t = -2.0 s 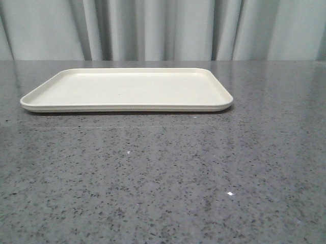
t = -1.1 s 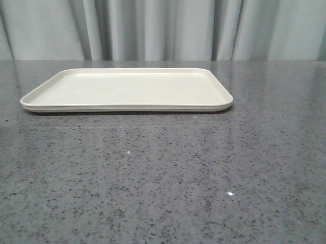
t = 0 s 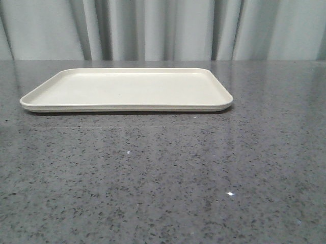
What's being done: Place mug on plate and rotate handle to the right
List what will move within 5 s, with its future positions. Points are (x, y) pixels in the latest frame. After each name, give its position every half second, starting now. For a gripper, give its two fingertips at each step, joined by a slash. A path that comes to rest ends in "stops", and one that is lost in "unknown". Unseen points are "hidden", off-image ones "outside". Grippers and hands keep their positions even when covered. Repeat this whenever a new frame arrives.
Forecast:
white smiley mug with black handle: hidden hidden hidden hidden hidden hidden hidden hidden (42, 21) (110, 38) (132, 63)
left gripper: outside outside outside outside outside outside outside outside outside (86, 31)/(92, 29) (100, 53)/(106, 52)

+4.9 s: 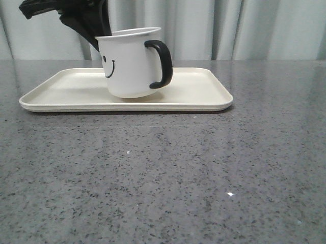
white smiley mug with black handle: (133, 62) (128, 67) (126, 68) stops
left gripper: (101, 53)/(107, 51) (96, 56)/(102, 54) (95, 57)/(101, 56) (94, 57)/(100, 56) (94, 57)/(101, 56) (89, 57)/(109, 55) (77, 28)/(117, 22) outside outside outside outside

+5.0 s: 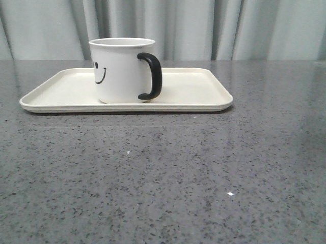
white smiley mug with black handle: (125, 70) (125, 70) (125, 70) (125, 70) (125, 70) (126, 62) (127, 48) (128, 34) (138, 34) (143, 50) (141, 64)
right gripper: outside outside outside outside (138, 52)/(168, 53) outside outside outside (138, 6)/(142, 7) (138, 25)/(142, 26) (135, 44)/(140, 45)

